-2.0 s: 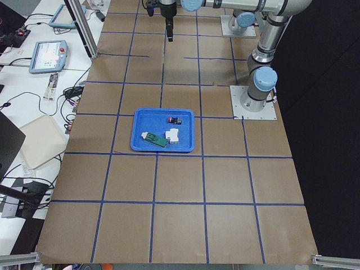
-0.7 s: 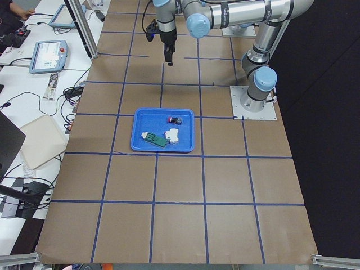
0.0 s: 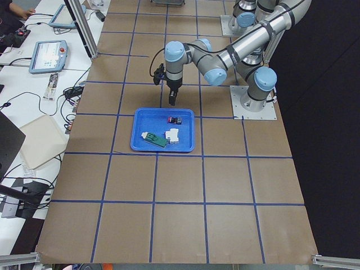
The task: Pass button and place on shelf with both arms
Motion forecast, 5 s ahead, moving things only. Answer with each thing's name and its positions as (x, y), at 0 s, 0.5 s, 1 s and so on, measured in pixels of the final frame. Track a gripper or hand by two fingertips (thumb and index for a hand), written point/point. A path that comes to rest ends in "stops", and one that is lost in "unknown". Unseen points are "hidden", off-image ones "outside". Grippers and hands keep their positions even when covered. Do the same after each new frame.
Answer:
red and black push button: (175, 120) (175, 120) (175, 120) (175, 120) (175, 121) (175, 121) (175, 121) (169, 106) (162, 88) (155, 71) hidden
person's hand: (32, 13)/(35, 10) (32, 13)/(35, 10) (32, 13)/(35, 10) (32, 13)/(35, 10) (32, 13)/(35, 10) (32, 13)/(35, 10) (32, 13)/(35, 10) (35, 13)/(39, 10) (39, 12)/(44, 10) (43, 12)/(48, 10) (42, 10)/(47, 9)
robot's left gripper: (174, 105)/(176, 93) (178, 118)/(180, 106) (179, 125)/(181, 112) (179, 130)/(179, 117) (179, 130)/(180, 117) (180, 129)/(181, 118) (180, 127)/(180, 120) (175, 125)/(176, 120) (162, 112)/(166, 106) (156, 78)/(162, 74) (157, 48)/(164, 47)

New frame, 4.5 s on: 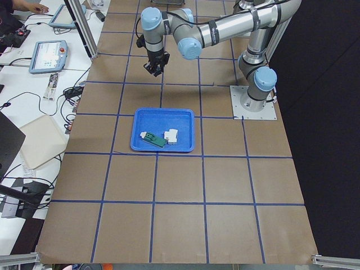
robot's left gripper: (156, 76)/(162, 72) (157, 47)/(164, 46) (158, 35)/(165, 36) (162, 31)/(168, 32) (165, 27)/(171, 27) stops
robot's right gripper: outside outside outside outside outside outside (174, 12)/(166, 10) (178, 10)/(167, 6) (180, 9)/(167, 5) (179, 14)/(167, 11) (182, 14)/(168, 12)

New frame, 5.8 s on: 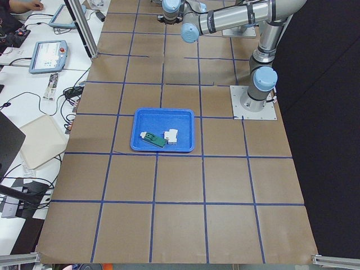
robot's left gripper: (166, 25)/(173, 25) (166, 25)/(173, 25) (166, 24)/(173, 25) (166, 25)/(173, 25) (166, 25)/(173, 25) (166, 24)/(172, 24) (165, 24)/(172, 24) (159, 29)/(174, 28) (161, 33)/(175, 29) (165, 36)/(176, 28) (168, 36)/(173, 25)
robot's right gripper: (178, 11)/(163, 9) (177, 13)/(163, 11) (177, 15)/(163, 13) (177, 16)/(164, 15) (176, 17)/(165, 17) (175, 18)/(168, 17) (174, 18)/(168, 17) (174, 17)/(168, 16) (166, 6)/(161, 4) outside outside

